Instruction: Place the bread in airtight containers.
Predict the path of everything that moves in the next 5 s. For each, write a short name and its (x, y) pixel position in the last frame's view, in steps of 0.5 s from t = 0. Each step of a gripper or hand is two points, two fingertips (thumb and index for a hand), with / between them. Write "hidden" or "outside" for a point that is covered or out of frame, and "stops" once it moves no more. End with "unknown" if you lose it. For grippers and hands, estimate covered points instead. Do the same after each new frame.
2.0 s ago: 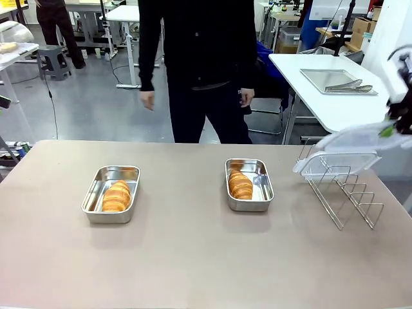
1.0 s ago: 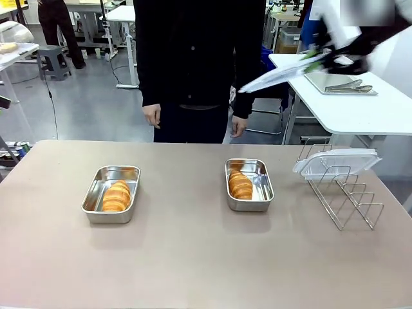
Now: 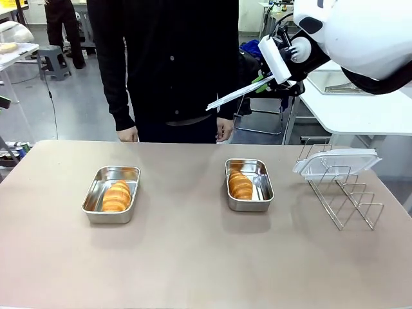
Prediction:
translucent plastic lid: (240, 93) (241, 92) (241, 92) (241, 92) (241, 91) (212, 101) (155, 132) (125, 159) (117, 178) (114, 185) (114, 185)
human hand on the left: (135, 142)/(132, 147) (193, 101)/(191, 124) (226, 95)/(228, 104) (225, 95)/(227, 104) (219, 96)/(223, 104) (187, 104)/(191, 116) (133, 126)/(130, 138) (107, 149)/(98, 157) (100, 167)/(90, 173) (98, 175)/(86, 181) (99, 176)/(87, 183)
human hand on the right: (219, 136)/(218, 141) (253, 84)/(256, 104) (259, 72)/(265, 88) (258, 73)/(264, 88) (255, 76)/(259, 91) (229, 95)/(232, 107) (177, 127)/(183, 138) (149, 153)/(158, 163) (143, 171)/(151, 182) (138, 178)/(145, 189) (137, 178)/(141, 188)
robot's right gripper: (254, 85)/(257, 90) (255, 85)/(258, 90) (255, 85)/(258, 90) (255, 85)/(258, 90) (253, 70)/(267, 100) (281, 46)/(285, 76) (352, 60)/(352, 84) (408, 81)/(407, 97) stops

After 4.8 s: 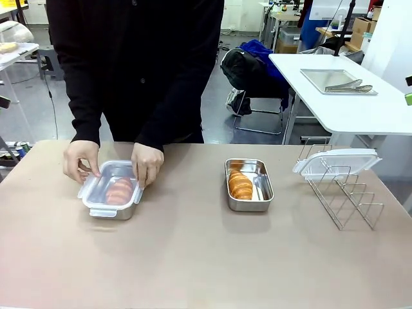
translucent plastic lid: (337, 164) (337, 164) (337, 164) (337, 164) (337, 164) (337, 164) (337, 164) (344, 147) (361, 104) (350, 76) (281, 101)
human hand on the left: (99, 175)/(86, 182) (98, 177)/(90, 183) (105, 186)/(97, 199) (113, 194)/(104, 214) (122, 151)/(117, 164) (130, 131)/(127, 139) (138, 140)/(134, 146) (143, 140)/(139, 147) (149, 140)/(146, 147) (177, 141)/(173, 147) (189, 135)/(185, 142)
human hand on the right: (136, 177)/(142, 187) (138, 179)/(141, 190) (129, 174)/(134, 181) (120, 169)/(126, 171) (155, 142)/(162, 146) (195, 129)/(199, 135) (222, 136)/(223, 141) (224, 135)/(224, 139) (230, 133)/(228, 137) (240, 132)/(238, 136) (252, 126)/(252, 130)
robot's right gripper: (408, 83)/(407, 99) (397, 86)/(393, 108) (368, 106)/(371, 135) (359, 129)/(369, 157) (344, 150)/(356, 172) (347, 159)/(347, 160) (346, 157)/(349, 161) (349, 152)/(351, 156) (386, 87)/(388, 91) (379, 60)/(380, 65) (298, 97)/(301, 102)

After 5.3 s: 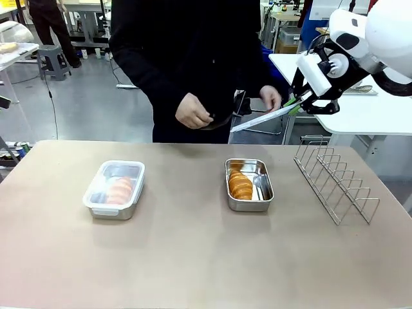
translucent plastic lid: (267, 117) (267, 117) (267, 117) (268, 117) (263, 125) (249, 146) (249, 159) (249, 171) (249, 178) stops
human hand on the left: (212, 118)/(207, 124) (249, 104)/(250, 136) (252, 120)/(259, 127) (252, 120)/(259, 127) (244, 126)/(246, 135) (228, 142)/(217, 153) (228, 154)/(217, 165) (229, 166)/(217, 177) (235, 175)/(224, 187) (248, 179)/(240, 195) (261, 183)/(257, 203)
human hand on the right: (268, 108)/(273, 111) (288, 98)/(297, 124) (286, 100)/(295, 111) (286, 100)/(295, 110) (275, 108)/(286, 116) (247, 130)/(263, 134) (255, 145)/(270, 151) (262, 160)/(277, 169) (263, 167)/(276, 176) (254, 161)/(264, 168) (245, 154)/(252, 160)
robot's right gripper: (286, 108)/(288, 113) (286, 109)/(289, 114) (287, 109)/(290, 114) (287, 109)/(290, 114) (285, 94)/(299, 120) (328, 65)/(336, 92) outside outside outside stops

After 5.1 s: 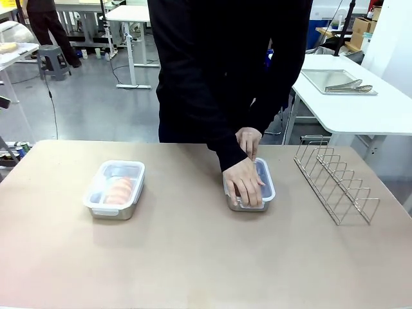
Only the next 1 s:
human hand on the left: (264, 184)/(260, 205) (231, 158)/(228, 170) (204, 137)/(202, 142)
human hand on the right: (243, 153)/(249, 158) (238, 146)/(246, 150) (234, 140)/(243, 143)

